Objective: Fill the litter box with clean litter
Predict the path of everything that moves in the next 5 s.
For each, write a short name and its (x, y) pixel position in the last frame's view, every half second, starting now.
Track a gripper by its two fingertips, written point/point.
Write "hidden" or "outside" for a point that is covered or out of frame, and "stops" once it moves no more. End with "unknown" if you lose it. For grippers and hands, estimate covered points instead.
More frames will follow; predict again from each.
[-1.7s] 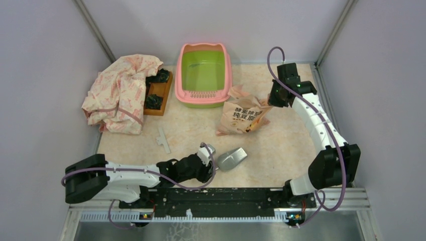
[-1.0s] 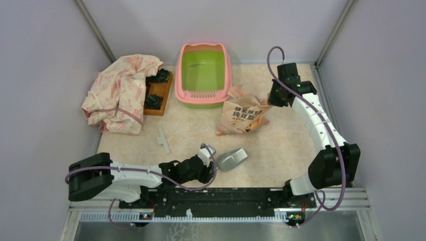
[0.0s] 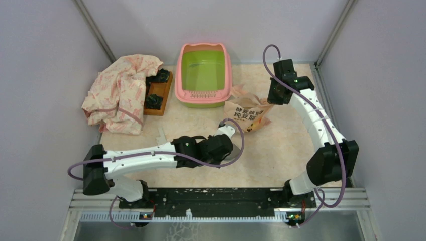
peach litter bag: (247, 113) (250, 114) (251, 115) (251, 116) (250, 118) (252, 120) (253, 122) (253, 123) (254, 123) stops
robot's left gripper: (218, 156)/(222, 158) (222, 126)/(226, 128) (232, 118)/(236, 121) (231, 118)/(235, 121) (236, 121)/(240, 124) (236, 126)/(240, 129) (232, 134)/(235, 137) (231, 133)/(235, 136) (234, 131)/(237, 134) (238, 132)/(240, 135) (243, 135)/(245, 138)
robot's right gripper: (272, 102)/(272, 102) (273, 104)/(273, 104) (274, 107)/(274, 107) (274, 110)/(274, 110) (272, 112)/(273, 112) (272, 120)/(272, 120) (272, 126)/(273, 126) (271, 126)/(271, 126) (271, 128)/(272, 128) (273, 133)/(274, 133) (276, 135)/(276, 135)

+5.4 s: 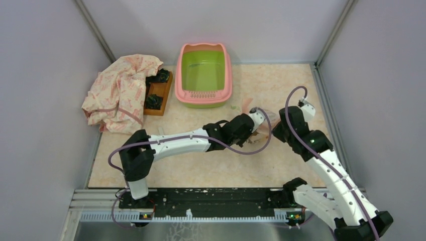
metal scoop: hidden hidden (250, 126) (243, 127) (243, 128) (237, 128) (237, 122) (235, 118) (233, 115) (230, 114) (228, 112)
peach litter bag: (258, 123) (259, 122) (258, 121) (257, 121) (257, 121) (254, 120) (254, 118) (253, 116) (253, 115) stops
robot's left gripper: (244, 133)/(246, 136) (249, 131)/(252, 134) (240, 129)/(243, 131) (231, 135)/(233, 137) (230, 136)/(232, 138) (222, 135)/(225, 137) (224, 132)/(226, 134) (222, 126)/(225, 129) (219, 122)/(222, 124) (215, 118)/(218, 121) (213, 117)/(216, 119)
robot's right gripper: (275, 128)/(276, 129) (278, 125)/(279, 125) (279, 121)/(279, 121) (278, 119)/(279, 119) (278, 119)/(278, 120) (273, 115)/(273, 115) (271, 108)/(271, 109) (268, 103)/(268, 103) (266, 101)/(266, 101) (266, 100)/(266, 100) (263, 95)/(264, 95)

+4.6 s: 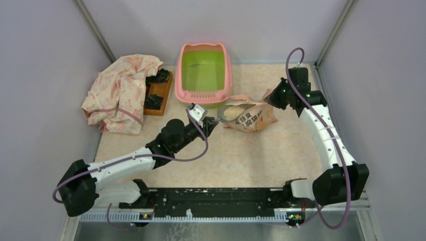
metal scoop: (229, 114) (228, 111) (223, 103) (219, 98) (215, 94) (210, 91) (206, 87) (203, 83) (204, 71) (201, 68) (195, 85)
peach litter bag: (252, 114) (252, 111) (249, 106) stops
robot's left gripper: (214, 118)/(217, 120) (214, 117)/(217, 119) (210, 111)/(213, 113) (205, 104)/(207, 106) (200, 100)/(203, 102) (197, 96)/(200, 98) (195, 85)/(198, 86) (194, 76)/(197, 77) (197, 58)/(200, 59) (197, 50)/(200, 51) (189, 69)/(192, 70)
robot's right gripper: (266, 100)/(266, 100) (262, 93)/(262, 93) (256, 84)/(257, 84) (253, 79)/(254, 79) (253, 77)/(253, 77) (253, 77)/(254, 77) (254, 77)/(254, 77) (256, 78)/(256, 78) (258, 80)/(258, 80) (261, 83)/(261, 83) (262, 84)/(262, 84)

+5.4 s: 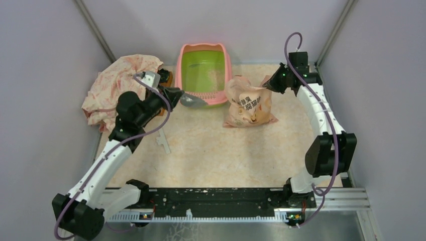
metal scoop: (191, 100) (221, 151) (225, 155) (233, 159) (240, 163) (240, 163) (239, 163) (236, 144) (233, 119) (234, 105) (239, 100)
robot's left gripper: (181, 89)/(184, 90) (215, 138)/(217, 141) (228, 137)/(229, 140) (218, 161)/(220, 163) (221, 172)/(225, 176) (222, 170)/(226, 175) (224, 173)/(226, 176) (221, 167)/(224, 169) (215, 139)/(218, 142) (217, 118)/(220, 119) (220, 109)/(223, 112)
robot's right gripper: (264, 86)/(265, 86) (275, 87)/(275, 88) (277, 87)/(277, 87) (276, 87)/(276, 87) (276, 87)/(276, 87) (275, 87)/(275, 87) (275, 87)/(275, 87) (275, 88)/(275, 88) (276, 90)/(276, 90) (276, 91)/(277, 91) (275, 97)/(275, 97)

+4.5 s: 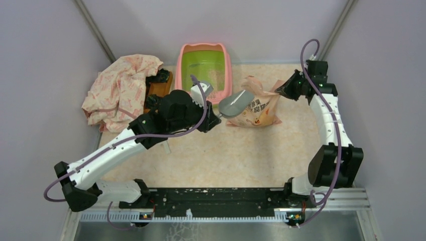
metal scoop: (235, 105) (239, 99) (243, 108) (239, 114) (243, 116) (245, 120) hidden hidden hidden hidden hidden
peach litter bag: (255, 105) (256, 109) (256, 114) (257, 115) (258, 116) (258, 117) (259, 118) stops
robot's left gripper: (217, 118)/(220, 120) (220, 109)/(223, 111) (222, 116)/(225, 119) (217, 123)/(220, 127) (224, 123)/(227, 127) (225, 128)/(228, 132) (231, 129)/(234, 133) (231, 130)/(233, 134) (229, 130)/(232, 133) (234, 126)/(236, 129) (235, 126)/(237, 129)
robot's right gripper: (277, 91)/(277, 91) (274, 98)/(275, 98) (278, 109)/(279, 109) (279, 111)/(279, 111) (280, 116)/(280, 116) (280, 116)/(280, 116) (280, 121)/(280, 122) (278, 125)/(279, 125) stops

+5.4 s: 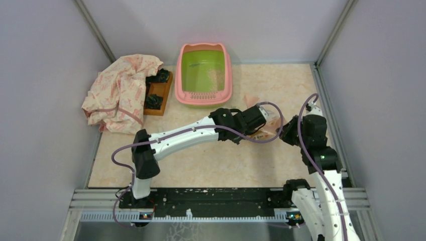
robot's left gripper: (233, 131)/(235, 134) (231, 136)/(233, 139) (231, 136)/(234, 139) (231, 133)/(234, 136) (234, 129)/(237, 131) (232, 129)/(235, 132) (235, 124)/(237, 127) (238, 127)/(240, 130) (238, 124)/(240, 126) (230, 122)/(233, 124) (225, 124)/(227, 126)
robot's right gripper: (278, 129)/(278, 129) (279, 132)/(279, 132) (280, 132)/(280, 132) (279, 128)/(279, 128) (279, 125)/(279, 125) (276, 124)/(276, 124) (277, 124)/(278, 124) (277, 123)/(277, 123) (275, 114)/(275, 114) (274, 107)/(274, 107) (273, 106)/(273, 106)

